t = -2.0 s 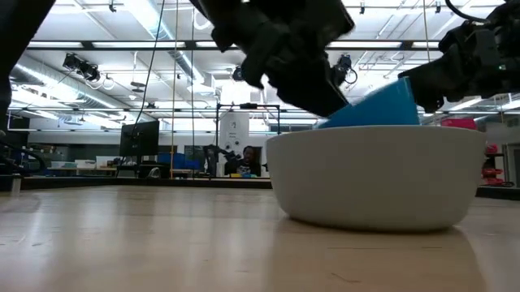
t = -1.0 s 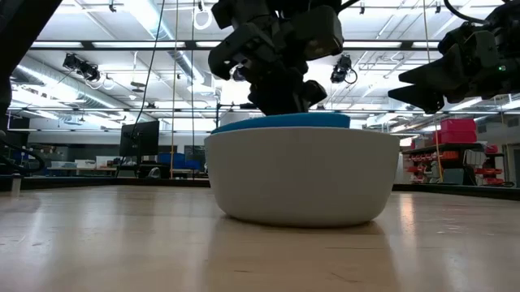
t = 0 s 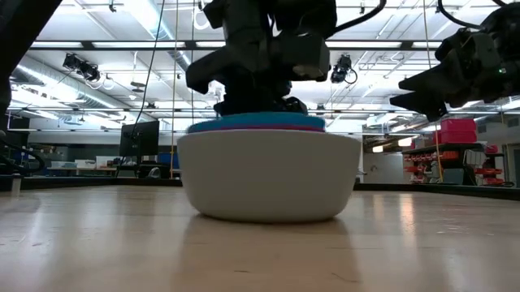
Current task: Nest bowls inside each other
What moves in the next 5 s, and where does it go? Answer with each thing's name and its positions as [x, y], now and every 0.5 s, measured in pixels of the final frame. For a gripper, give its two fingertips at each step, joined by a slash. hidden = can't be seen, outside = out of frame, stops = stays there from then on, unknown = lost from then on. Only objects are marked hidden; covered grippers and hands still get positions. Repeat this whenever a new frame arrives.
blue bowl: [257, 144] [268, 152] stops
robot's left gripper: [279, 172]/[263, 171] [284, 145]/[265, 144] [240, 38]/[230, 34] [132, 22]/[121, 9] [122, 57]/[103, 42] [103, 49]/[64, 30] [37, 8]/outside [100, 69]/[67, 54] [121, 65]/[106, 55] [118, 75]/[103, 66] [120, 66]/[105, 55]
robot's right gripper: [398, 86]/[389, 101] [397, 88]/[390, 101] [397, 88]/[390, 101] [398, 87]/[390, 103] [401, 85]/[390, 103] [402, 84]/[390, 103] [401, 78]/[390, 99] [407, 89]/[394, 110] [410, 84]/[396, 103] [460, 18]/[421, 42] [419, 66]/[397, 84]

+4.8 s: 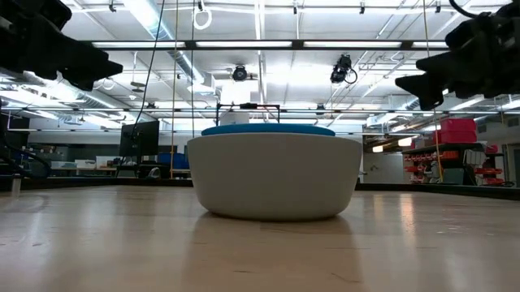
robot's left gripper: [121, 67]/[107, 57] [120, 77]/[107, 69] [115, 74]/[99, 63] [115, 53]/[98, 40] outside [78, 33]/[36, 4] [115, 57]/[91, 37] [135, 93]/[119, 77] [131, 76]/[112, 58] stops
robot's right gripper: [415, 66]/[395, 82] [419, 57]/[396, 76] [449, 39]/[415, 61] [454, 50]/[420, 73] [479, 38]/[436, 63] [483, 36]/[443, 59] [489, 29]/[449, 52] [480, 35]/[444, 58] [469, 40]/[434, 62] [488, 28]/[439, 53] [448, 58]/[413, 75]

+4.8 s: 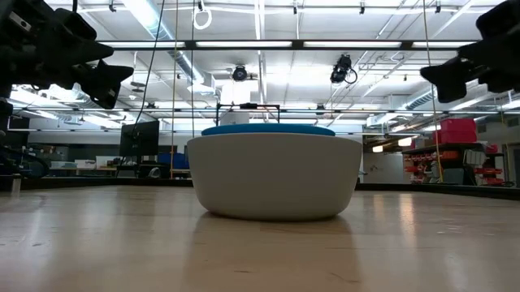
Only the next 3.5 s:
robot's left gripper: [131, 75]/[111, 57] [130, 74]/[110, 57] [130, 74]/[110, 56] [134, 75]/[116, 59] [142, 79]/[129, 68] stops
robot's right gripper: [460, 54]/[422, 73] [466, 55]/[421, 74] [416, 76]/[399, 87] stops

